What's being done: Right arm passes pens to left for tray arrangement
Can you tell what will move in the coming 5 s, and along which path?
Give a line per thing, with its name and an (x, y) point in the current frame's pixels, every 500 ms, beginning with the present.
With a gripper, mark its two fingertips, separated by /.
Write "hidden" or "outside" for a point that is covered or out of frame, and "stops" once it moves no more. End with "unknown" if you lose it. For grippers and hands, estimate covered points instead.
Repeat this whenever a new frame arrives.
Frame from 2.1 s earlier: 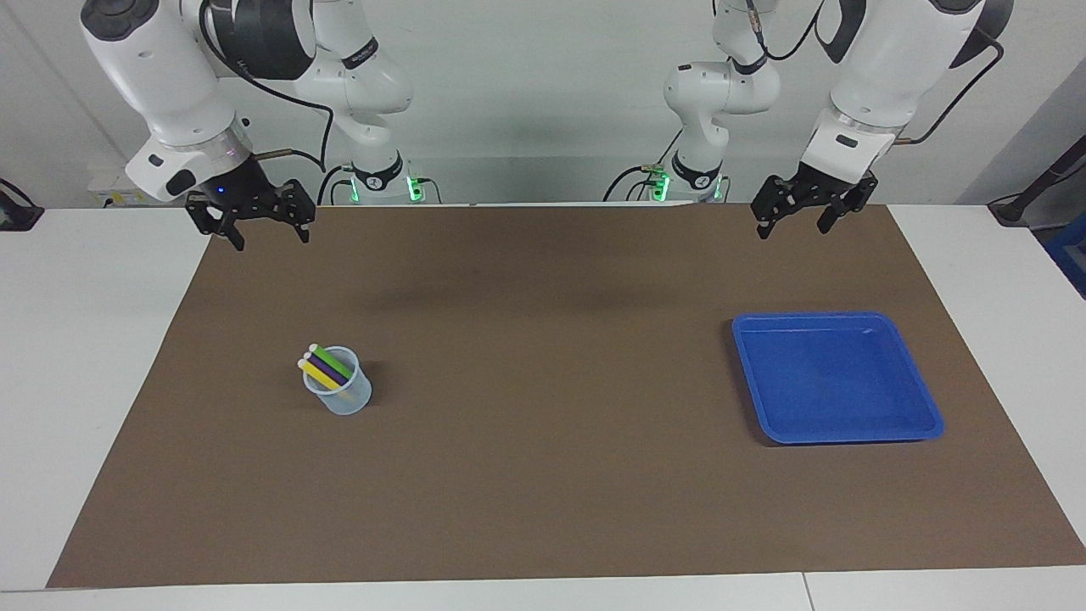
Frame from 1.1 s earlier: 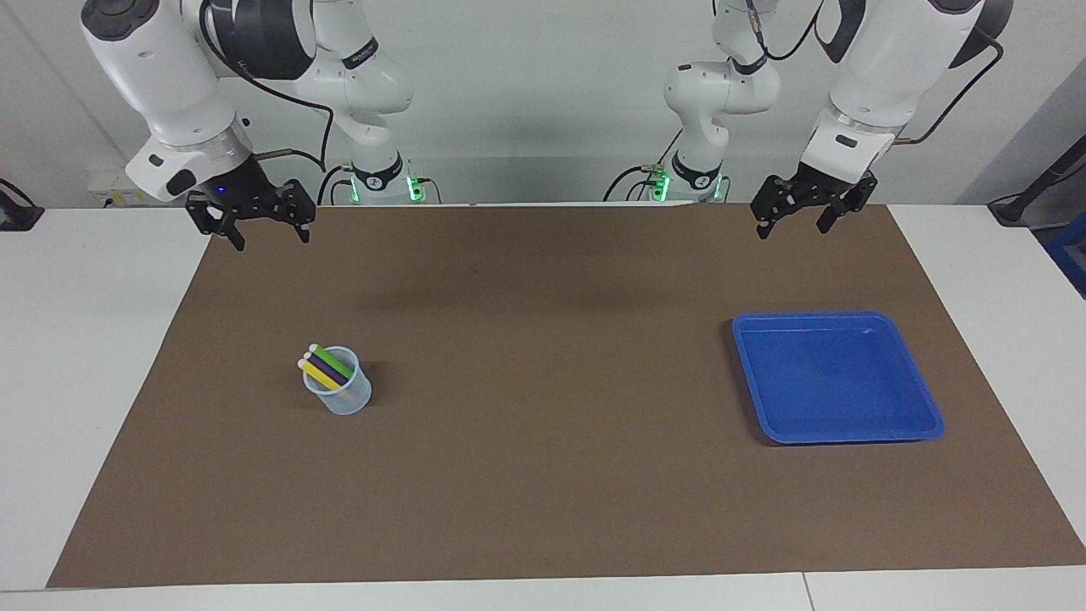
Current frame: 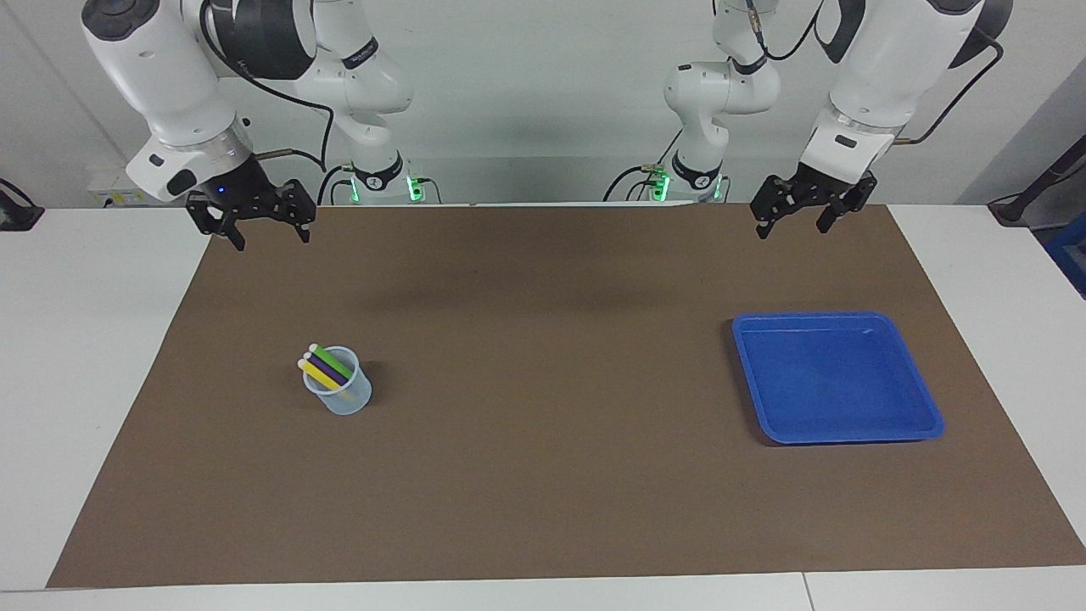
robot's left gripper: (764, 234)/(820, 228) (733, 236)/(781, 222) (701, 251)/(732, 228) (673, 263)/(690, 236) (648, 286)/(653, 257) (632, 297)/(638, 268) (607, 301)/(609, 271) stops
robot's right gripper: (245, 246)/(305, 238) (243, 245)/(303, 238) (225, 232)/(287, 225) (245, 273)/(301, 266) (277, 328)/(321, 325) (292, 337)/(323, 337) (304, 345)/(327, 346) (313, 350)/(335, 351) stops

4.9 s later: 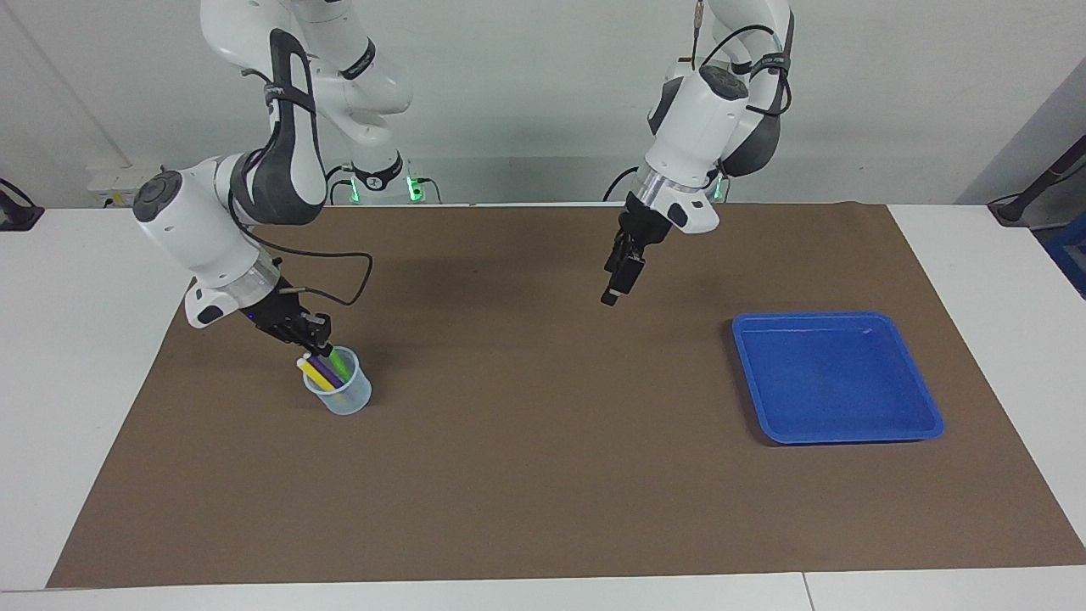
green pen: (343, 367) (341, 363) (338, 352) (328, 280) (377, 279) (472, 279) (518, 283) stops
robot's left gripper: (607, 303)/(609, 273) (608, 303)/(609, 274) (610, 305)/(607, 274) (610, 305)/(603, 273) (587, 296)/(580, 265) (551, 284)/(539, 253) (519, 277)/(506, 248) (527, 297)/(512, 269) (518, 298)/(509, 282) (517, 298)/(514, 291) (517, 298)/(514, 292)
robot's right gripper: (320, 352)/(328, 353) (318, 346)/(325, 346) (304, 315)/(312, 315) (297, 261)/(305, 261) (394, 264)/(401, 265) (460, 257)/(466, 259) (493, 263)/(499, 265) stops

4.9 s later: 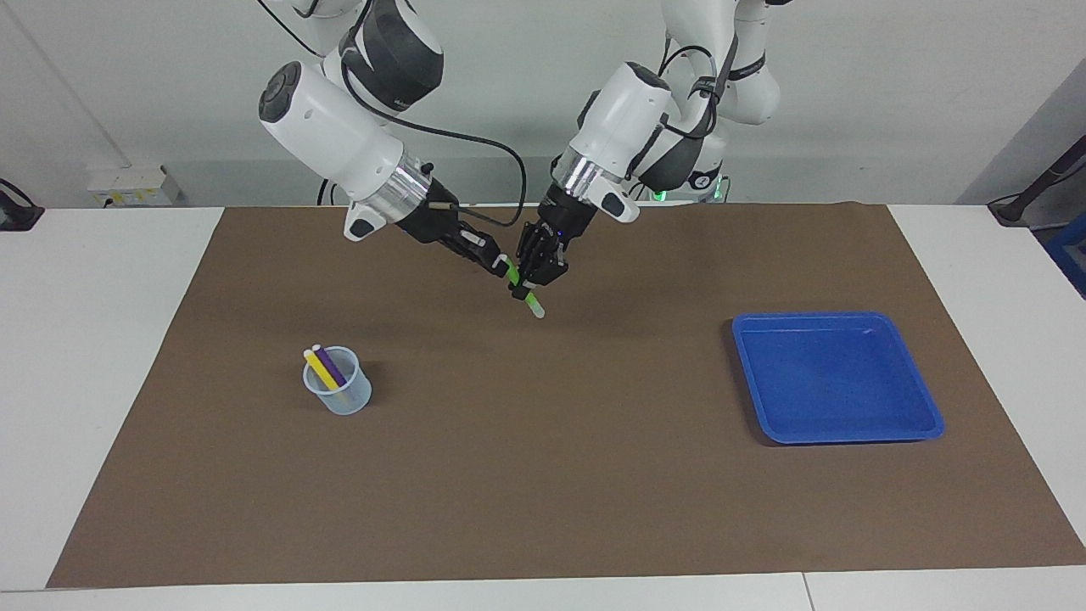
green pen: (523, 289) (526, 289) (586, 308) (646, 318) (733, 325) (802, 328) (858, 339) (885, 357) (882, 371) (873, 378) (869, 378)
robot's left gripper: (517, 298)/(514, 292) (518, 299)/(515, 293) (587, 320)/(585, 314) (666, 335)/(667, 329) (735, 337)/(740, 332) (806, 332)/(814, 330) (855, 344)/(864, 343) (879, 365)/(888, 365) (872, 377)/(881, 377) (868, 378)/(877, 377) (858, 377)/(880, 377)
robot's right gripper: (498, 270)/(504, 272) (485, 264)/(510, 274) (401, 275)/(438, 284) (285, 264)/(337, 266) (249, 257)/(308, 258) stops

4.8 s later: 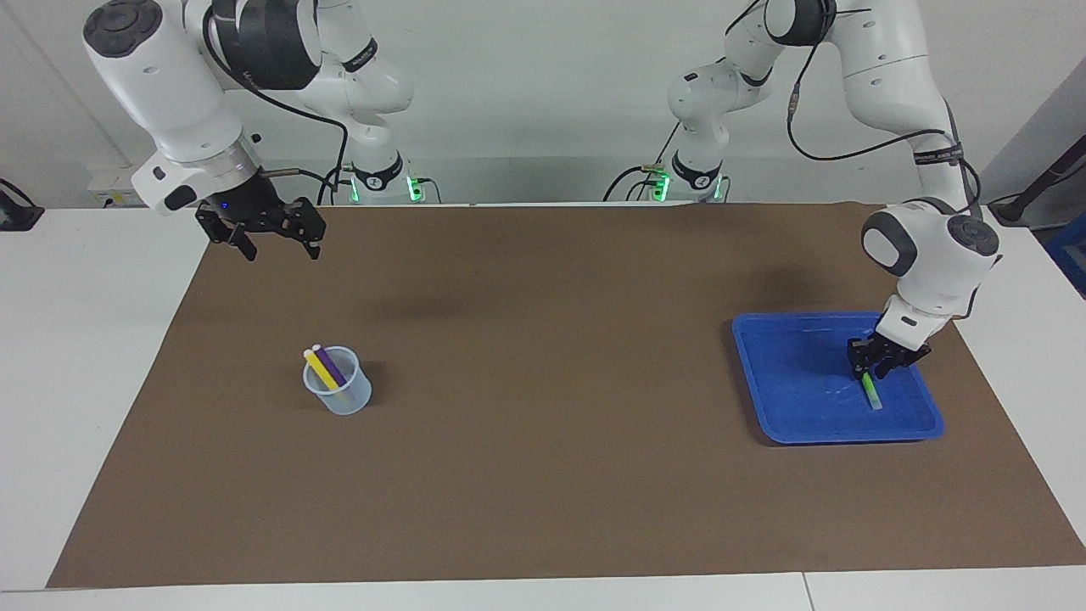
green pen: (865, 378) (878, 378) (891, 377) stops
robot's left gripper: (859, 377)/(878, 377) (866, 376)/(893, 376) (847, 379)/(874, 374) (789, 363)/(813, 351) (712, 340)/(729, 321) (640, 326)/(655, 299) (581, 314)/(591, 279) (557, 313)/(563, 277) stops
robot's right gripper: (256, 256)/(314, 254) (256, 256)/(314, 254) (256, 256)/(315, 254) (257, 256)/(316, 254) (256, 256)/(314, 254) (230, 282)/(290, 278) (260, 338)/(309, 343) (273, 352)/(313, 363) (292, 353)/(318, 361) stops

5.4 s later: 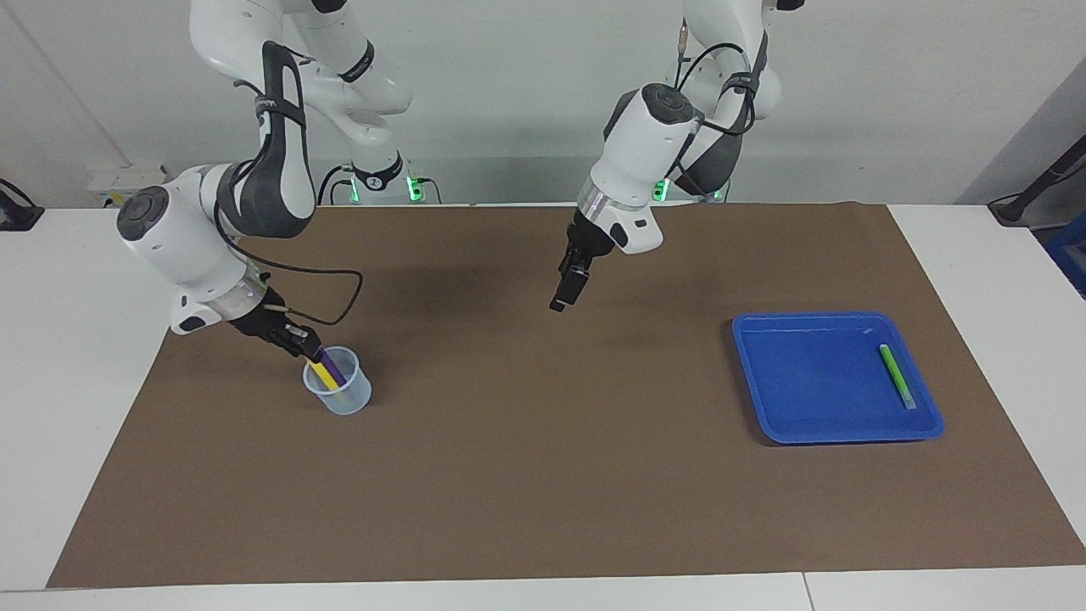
yellow pen: (329, 382) (329, 382) (327, 381) (324, 363) (318, 300) (373, 277) (454, 279) (492, 284) stops
robot's left gripper: (556, 310)/(563, 275) (557, 311)/(563, 278) (557, 312)/(563, 278) (557, 312)/(563, 279) (557, 312)/(563, 279) (557, 314)/(556, 280) (517, 293)/(511, 259) (506, 294)/(494, 261) (499, 297)/(485, 267) (489, 292)/(485, 282) (488, 291)/(485, 284)
robot's right gripper: (301, 353)/(318, 359) (304, 354)/(315, 358) (305, 355)/(313, 357) (303, 346)/(310, 349) (288, 277)/(297, 279) (355, 244)/(363, 245) (472, 248)/(480, 250) (466, 252)/(474, 253) (470, 252)/(478, 253) stops

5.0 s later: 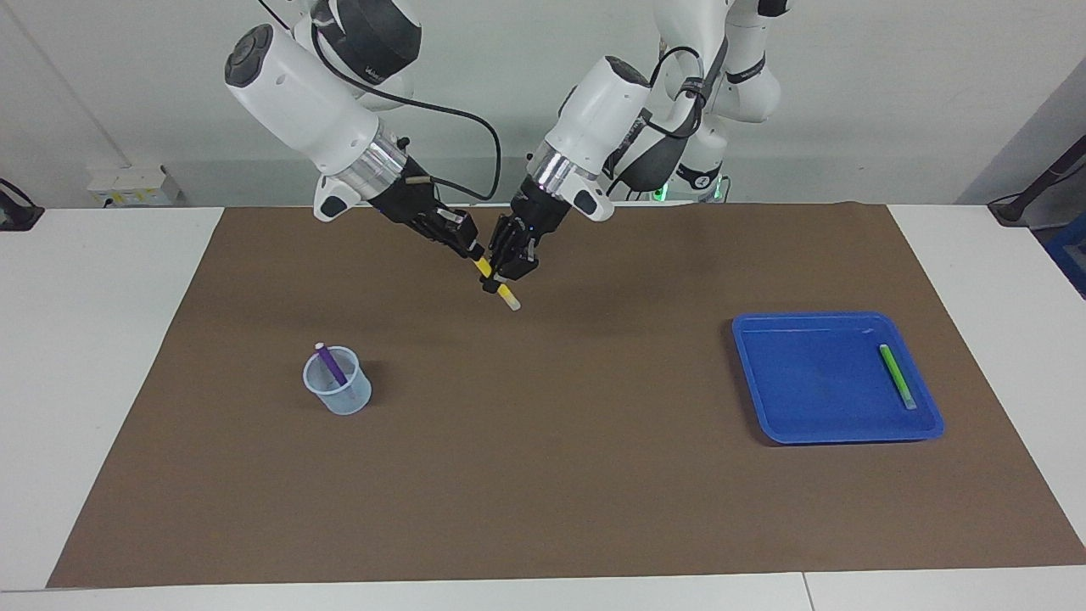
yellow pen: (495, 278) (503, 281) (635, 328) (747, 347) (816, 341) (861, 347) (870, 358) (857, 363) (852, 365) stops
robot's left gripper: (488, 291)/(485, 284) (500, 295)/(501, 289) (629, 342)/(631, 336) (760, 356)/(763, 351) (818, 346)/(826, 342) (869, 349)/(878, 346) (856, 373)/(865, 371) (847, 367)/(856, 365) (842, 369)/(851, 368) (833, 369)/(858, 366) (850, 366)/(877, 361)
robot's right gripper: (463, 252)/(484, 256) (389, 266)/(429, 272) (294, 284)/(347, 286) (255, 278)/(311, 276) (264, 273)/(321, 270) stops

